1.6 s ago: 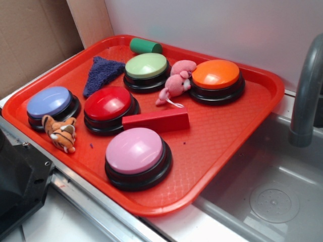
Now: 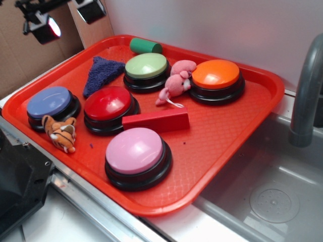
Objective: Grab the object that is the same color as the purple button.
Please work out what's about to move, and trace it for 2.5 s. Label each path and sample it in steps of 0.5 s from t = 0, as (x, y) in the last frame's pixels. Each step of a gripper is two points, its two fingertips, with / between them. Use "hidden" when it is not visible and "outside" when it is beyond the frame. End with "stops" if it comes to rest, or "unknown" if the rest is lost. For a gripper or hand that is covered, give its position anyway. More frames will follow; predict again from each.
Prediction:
dark purple knitted cloth: (101, 75) (101, 75) (102, 74) (103, 74) (100, 68) (92, 54)
robot's right gripper: (61, 37)/(96, 20) (82, 61)/(112, 44) (90, 73)/(116, 55) (97, 74)/(118, 60) (103, 73)/(117, 65) (101, 47)/(114, 46)

